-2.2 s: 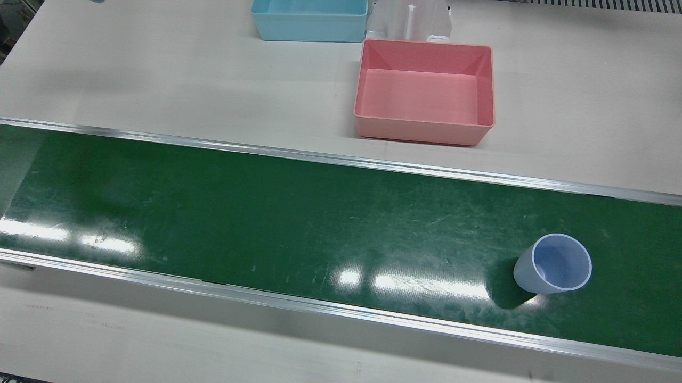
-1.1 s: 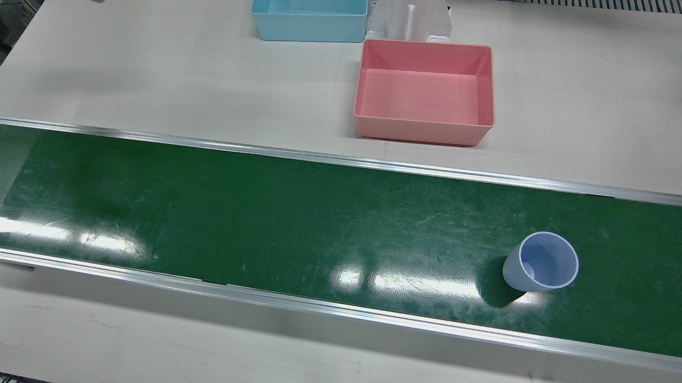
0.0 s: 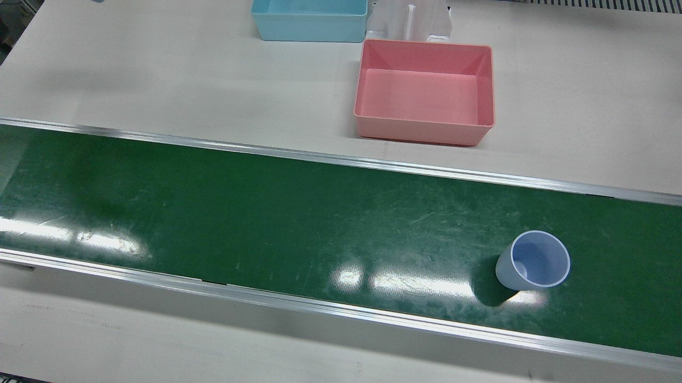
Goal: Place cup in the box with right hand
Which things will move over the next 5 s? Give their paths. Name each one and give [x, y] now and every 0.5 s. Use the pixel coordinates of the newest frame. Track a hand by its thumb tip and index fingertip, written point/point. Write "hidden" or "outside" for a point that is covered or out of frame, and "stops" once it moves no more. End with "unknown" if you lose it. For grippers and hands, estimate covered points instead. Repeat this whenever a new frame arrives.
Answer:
light blue plastic cup: [533, 261] [528, 260] [523, 259] [518, 258] [514, 258] [510, 258] [507, 257] [504, 257] [500, 256] [496, 256] [492, 255]

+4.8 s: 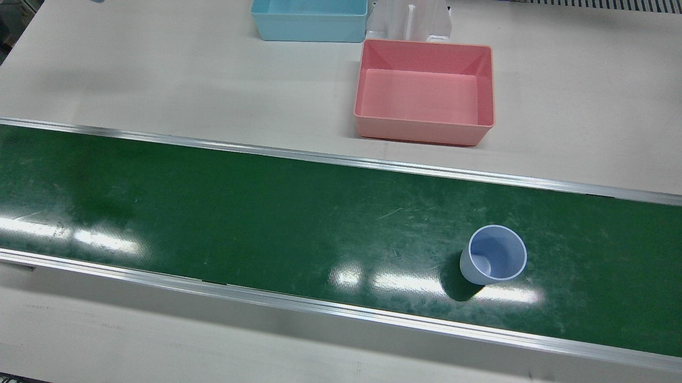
light blue plastic cup: [493, 255] [490, 255] [487, 254] [484, 254] [480, 253] [477, 253] [475, 252] [471, 252] [466, 251] [462, 251] [458, 250]

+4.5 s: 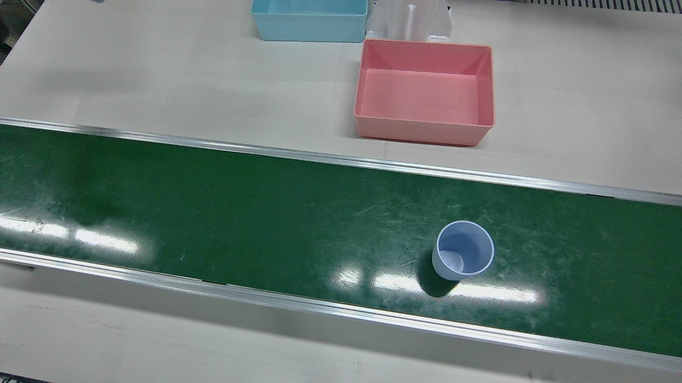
light blue plastic cup: [462, 251] [458, 250] [453, 249] [449, 249] [445, 248] [443, 248] [440, 247] [436, 247] [432, 246] [428, 245] [423, 245]

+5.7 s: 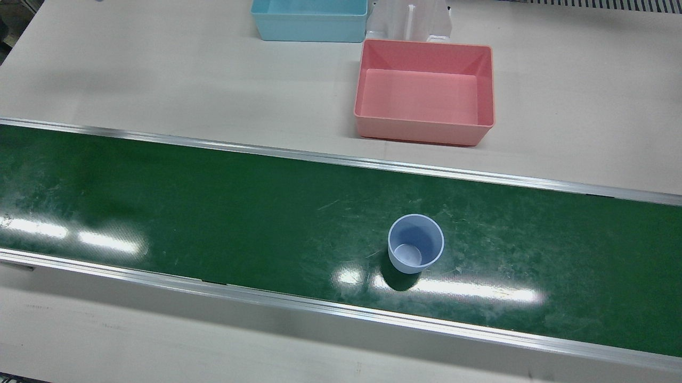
light blue plastic cup: [416, 244] [413, 244] [411, 244] [407, 243] [403, 242] [398, 241] [394, 241] [390, 240] [387, 240] [384, 239] [381, 239]
white five-fingered robot hand: outside outside outside outside outside outside outside outside [72, 118]/[21, 190] [110, 127]/[65, 199] [185, 145]/[150, 215]

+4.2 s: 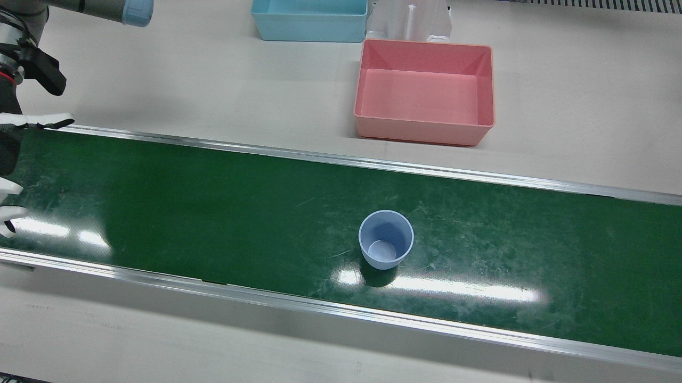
light blue plastic cup: [386, 239] [383, 239] [380, 239] [377, 238] [373, 237] [369, 236] [366, 236] [362, 236] [358, 235] [354, 235] [350, 234]
white five-fingered robot hand: [72, 118]/[21, 190] [147, 136]/[106, 207] [221, 153]/[191, 223] [270, 163]/[247, 236] [280, 162]/[259, 242] [291, 160]/[272, 249] [297, 167]/[277, 258] [302, 177]/[280, 267] [307, 186]/[284, 276] [313, 192]/[289, 278] [320, 196]/[295, 278]

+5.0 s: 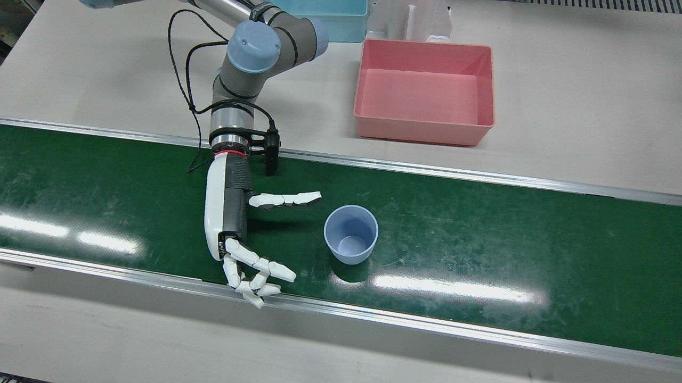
light blue plastic cup: [351, 234] [347, 234] [343, 233] [339, 233] [336, 233] [333, 232] [329, 232] [325, 231] [321, 230] [317, 230] [312, 229]
white five-fingered robot hand: [320, 196]/[294, 278] [325, 195]/[301, 277] [330, 194]/[308, 277] [333, 194]/[313, 276] [333, 196]/[312, 274] [332, 198]/[311, 272] [330, 196]/[310, 272] [328, 191]/[307, 272] [326, 186]/[305, 273] [323, 184]/[302, 273] [320, 187]/[298, 271]

